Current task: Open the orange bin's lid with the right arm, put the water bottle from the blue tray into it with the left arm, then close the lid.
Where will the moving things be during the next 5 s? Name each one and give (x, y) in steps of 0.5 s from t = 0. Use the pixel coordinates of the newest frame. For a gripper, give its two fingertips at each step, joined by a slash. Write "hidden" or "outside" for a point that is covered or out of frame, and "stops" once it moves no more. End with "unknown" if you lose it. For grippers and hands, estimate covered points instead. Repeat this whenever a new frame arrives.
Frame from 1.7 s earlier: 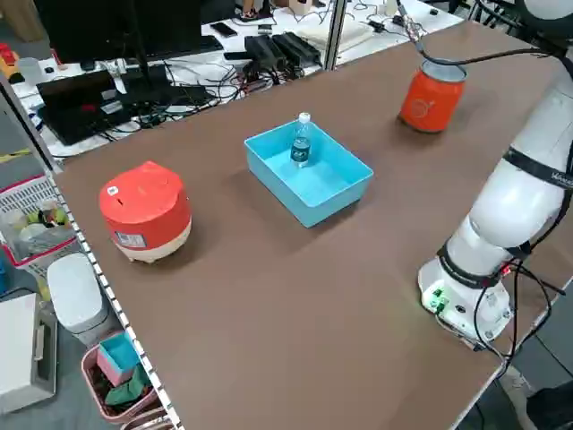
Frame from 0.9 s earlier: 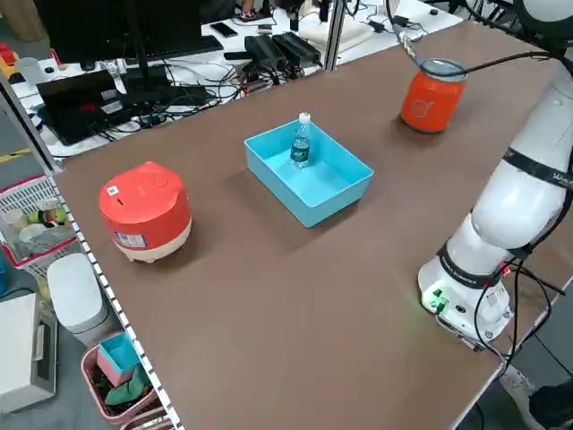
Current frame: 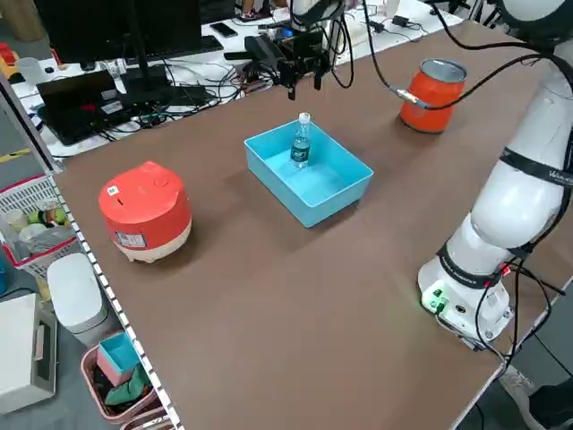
clear water bottle: (301, 141) (301, 141) (301, 141) (301, 128) (302, 116) (310, 98) (318, 81) (336, 64) (370, 46) (398, 38) (416, 45)
round gray bin lid: (443, 70) (443, 70) (443, 70) (443, 70) (443, 70) (443, 70) (443, 70) (445, 67) (450, 61) (453, 57) (453, 57)
left gripper: (292, 99)/(318, 90) (294, 115)/(315, 107) (296, 131)/(312, 125) (298, 114)/(312, 109) (300, 98)/(311, 93) (309, 80)/(319, 76) (318, 62)/(328, 58) (337, 45)/(347, 40) (373, 26)/(381, 22) (401, 19)/(409, 14) (419, 27)/(427, 22)
right gripper: outside outside (439, 57)/(443, 58) (436, 62)/(440, 63) (432, 67)/(437, 68) (432, 67)/(436, 68) (431, 67)/(436, 68) (436, 59)/(441, 60) (451, 40)/(455, 41) (460, 28)/(465, 29) (462, 26)/(467, 27)

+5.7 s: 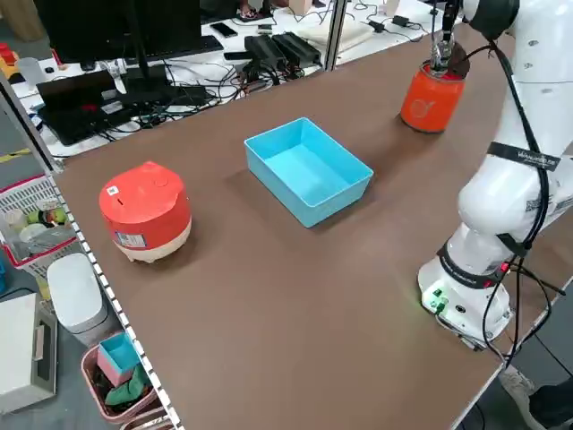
clear water bottle: (441, 56) (438, 73) (435, 90) (434, 97) (434, 97) hidden hidden hidden hidden hidden hidden
round gray bin lid: (454, 57) (454, 57) (454, 57) (453, 58) (451, 60) (445, 68) stops
left gripper: (445, 39)/(452, 34) (440, 39)/(454, 33) (435, 39)/(456, 31) (403, 31)/(427, 22) (353, 16)/(378, 7) (310, 21)/(336, 12) (304, 30)/(330, 21) (306, 38)/(333, 30) (307, 37)/(334, 30) (307, 32)/(334, 24) (307, 29)/(334, 21)
right gripper: (466, 24)/(470, 25) (465, 25)/(470, 26) (465, 26)/(469, 27) (459, 33)/(464, 34) (450, 46)/(455, 47) (441, 62)/(446, 63) (438, 67)/(443, 68) (437, 68)/(441, 69) (444, 54)/(449, 55) (455, 33)/(459, 34) outside

